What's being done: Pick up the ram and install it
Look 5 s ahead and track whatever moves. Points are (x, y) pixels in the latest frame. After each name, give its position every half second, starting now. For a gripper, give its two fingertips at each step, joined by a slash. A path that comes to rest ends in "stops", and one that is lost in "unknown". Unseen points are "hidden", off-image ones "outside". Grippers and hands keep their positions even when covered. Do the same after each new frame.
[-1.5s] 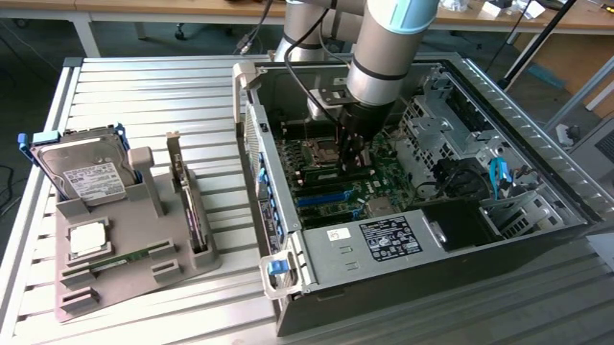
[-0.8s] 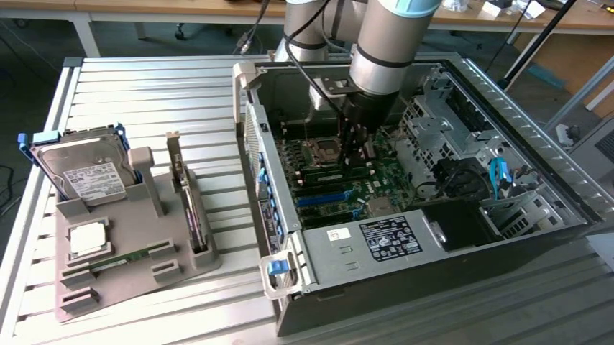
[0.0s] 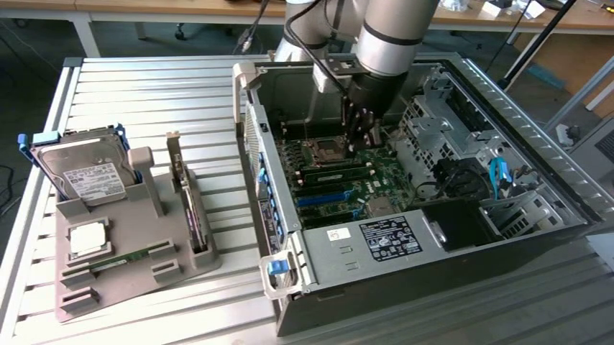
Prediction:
gripper: (350, 149)/(351, 152) (355, 149)/(356, 149) (368, 149)/(368, 149) (380, 148)/(380, 148) (389, 147)/(389, 147) (389, 147)/(389, 147) (389, 147)/(389, 147) (376, 153)/(377, 154) (371, 163)/(371, 163) stops

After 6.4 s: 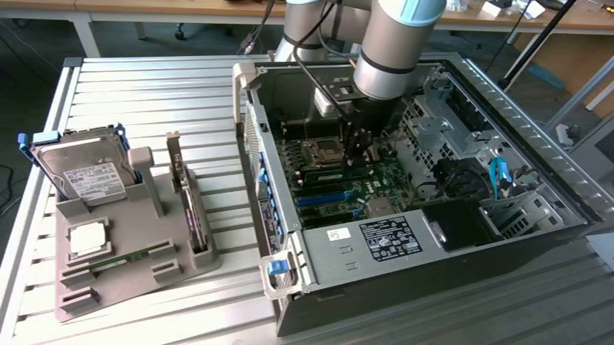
gripper: (348, 164)/(348, 164) (337, 167)/(337, 167) (334, 167)/(334, 167) (334, 168)/(334, 168) (334, 168)/(334, 168) (334, 169)/(334, 169) (335, 163)/(335, 164) (338, 155)/(338, 155) stops

